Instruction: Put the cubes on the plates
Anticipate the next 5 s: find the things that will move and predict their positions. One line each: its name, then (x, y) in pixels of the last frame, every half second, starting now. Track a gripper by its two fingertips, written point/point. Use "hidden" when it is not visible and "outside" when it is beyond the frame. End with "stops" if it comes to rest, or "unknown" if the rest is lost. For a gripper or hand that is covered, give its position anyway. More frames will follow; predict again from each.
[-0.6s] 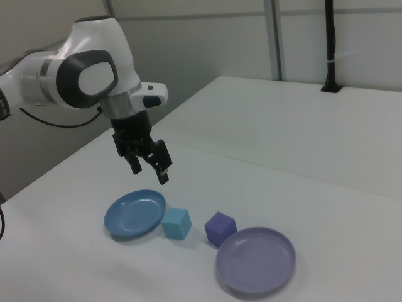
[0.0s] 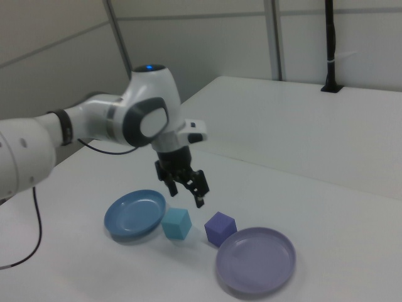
purple cube: (220, 230) (219, 227) (217, 224) (220, 225) (243, 240) (261, 252) stops
light blue cube: (177, 223) (177, 223) (177, 223) (177, 223) (177, 223) (177, 223) (177, 223) (177, 223) (179, 223) (178, 223) (157, 214)
gripper: (200, 206)/(176, 196) (227, 223)/(204, 213) (231, 233)/(212, 225) (219, 215)/(206, 209) (264, 236)/(248, 229) (266, 245)/(241, 235) (216, 216)/(190, 212) (176, 216)/(151, 215) (190, 220)/(165, 219) (183, 226)/(164, 225) (174, 208)/(160, 207)

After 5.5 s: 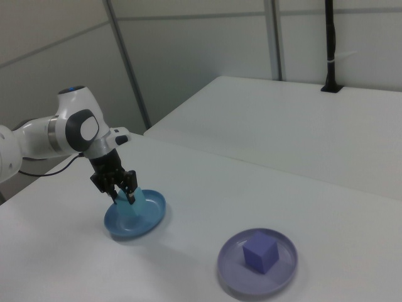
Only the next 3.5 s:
light blue cube: (130, 202) (133, 207) (136, 212) stops
gripper: (132, 203)/(119, 203) (137, 203)/(117, 202) (138, 182)/(122, 174) (162, 183)/(138, 174) (166, 175)/(142, 166) stops

